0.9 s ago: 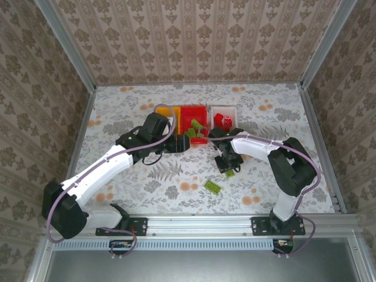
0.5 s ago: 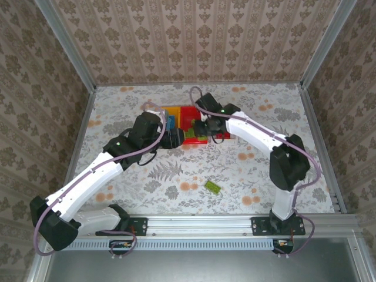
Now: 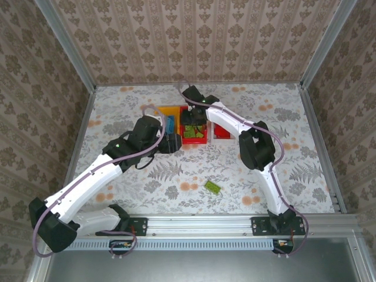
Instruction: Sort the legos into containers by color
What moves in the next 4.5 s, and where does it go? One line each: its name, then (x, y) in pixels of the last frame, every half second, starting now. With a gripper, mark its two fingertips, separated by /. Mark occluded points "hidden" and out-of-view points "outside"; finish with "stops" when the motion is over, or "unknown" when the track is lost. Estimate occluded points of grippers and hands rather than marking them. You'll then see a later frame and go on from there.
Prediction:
green lego brick: (213, 187) (213, 187) (213, 187) (213, 187) hidden hidden (193, 131) stops
robot's left gripper: (164, 140)/(178, 140) (168, 155)/(181, 157) (170, 172)/(183, 176) (168, 176)/(180, 179) (163, 169)/(176, 171) (156, 146)/(171, 145) (150, 145)/(164, 142) (124, 144)/(142, 132) (100, 154)/(121, 148) (111, 140)/(131, 139)
robot's right gripper: (184, 122)/(192, 122) (189, 122)/(201, 121) (205, 183)/(219, 173) (210, 194)/(222, 184) (205, 176)/(211, 173) (190, 131)/(196, 130) (187, 127)/(199, 126) (221, 126)/(243, 127) (264, 141)/(285, 146) (257, 127)/(277, 130)

